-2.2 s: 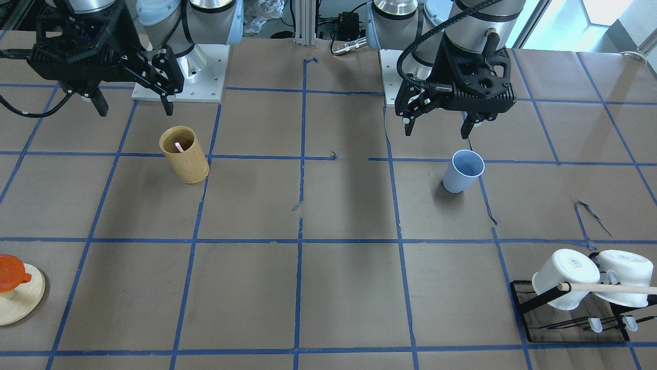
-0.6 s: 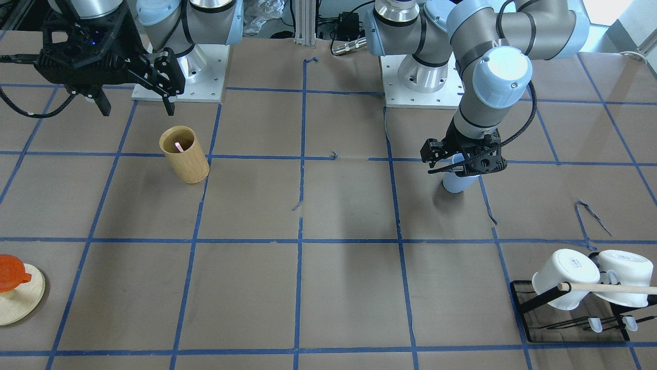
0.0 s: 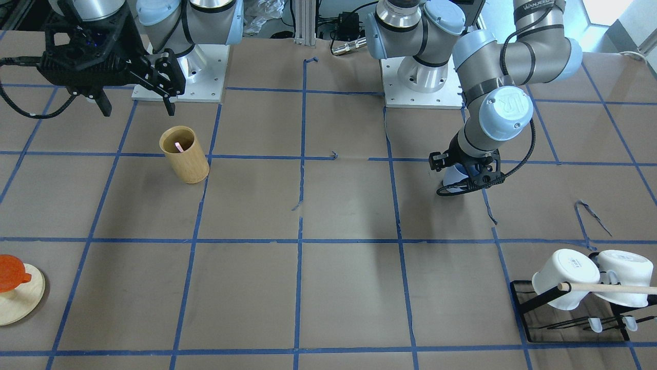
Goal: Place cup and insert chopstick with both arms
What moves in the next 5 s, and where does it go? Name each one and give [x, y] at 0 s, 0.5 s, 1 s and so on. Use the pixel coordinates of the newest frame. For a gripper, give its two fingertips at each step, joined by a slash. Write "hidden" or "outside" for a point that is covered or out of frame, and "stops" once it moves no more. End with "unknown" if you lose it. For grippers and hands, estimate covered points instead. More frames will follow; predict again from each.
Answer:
light blue cup: [460, 174] [451, 177] [424, 176] [360, 168] [304, 161] [301, 162] [298, 162] stops
pink chopstick: [187, 159] [187, 159] [187, 159] hidden hidden hidden hidden hidden hidden [188, 130] [220, 120]
robot's left gripper: [464, 162]/[435, 167] [448, 168]/[446, 168] [412, 170]/[411, 171] [336, 158]/[334, 159] [292, 157]/[290, 158] [304, 158]/[287, 171] [351, 129]/[315, 147] [428, 94]/[382, 101] [476, 114]/[425, 110] [468, 130]/[417, 127] [467, 130]/[416, 127]
robot's right gripper: [170, 112]/[111, 113] [177, 121]/[124, 126] [189, 129]/[144, 143] [196, 132]/[157, 147] [199, 138]/[159, 154] [195, 144]/[163, 156] [189, 147]/[168, 154] [182, 150]/[175, 152] [174, 144]/[170, 145] [170, 114]/[165, 116] [229, 110]/[224, 112]

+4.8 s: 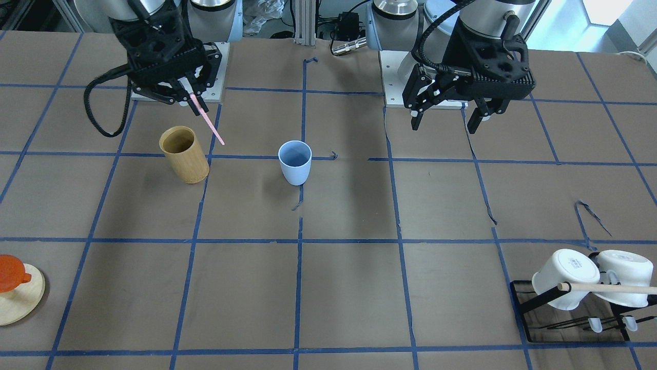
pink chopstick: [206, 117] [248, 126] [289, 134] [298, 147] [298, 161] [297, 167] stops
robot's right gripper: [203, 109]/[198, 111] [284, 108]/[280, 111] [299, 120]/[295, 122] [297, 129]/[293, 131] [297, 136]/[293, 138] [302, 142]/[285, 150] [280, 125]/[238, 139] [199, 130]/[143, 134] [188, 138]/[128, 140] [188, 122]/[130, 125] [171, 115]/[112, 116]

